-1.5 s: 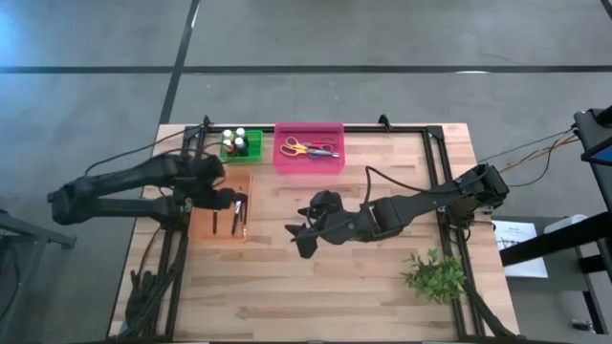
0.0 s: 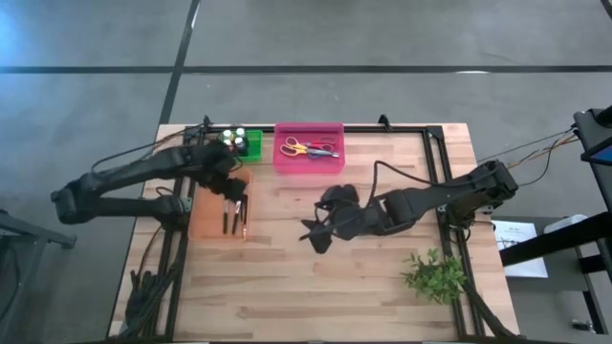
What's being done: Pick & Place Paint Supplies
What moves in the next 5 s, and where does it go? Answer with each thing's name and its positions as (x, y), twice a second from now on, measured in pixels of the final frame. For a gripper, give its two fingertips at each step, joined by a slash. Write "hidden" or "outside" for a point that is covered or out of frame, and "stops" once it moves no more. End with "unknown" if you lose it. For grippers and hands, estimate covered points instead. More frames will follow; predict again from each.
robot's left gripper: (237, 196)/(242, 197) (255, 184)/(253, 190) (247, 204)/(247, 205) (241, 209)/(241, 209) (243, 207)/(243, 207) (248, 211)/(248, 211) stops
robot's right gripper: (300, 222)/(312, 207) (329, 219)/(341, 204) (335, 226)/(348, 214) (335, 227)/(350, 218) (336, 228)/(350, 221) (328, 226)/(341, 216) (309, 212)/(308, 192) (352, 210)/(345, 187) (386, 207)/(385, 187) stops

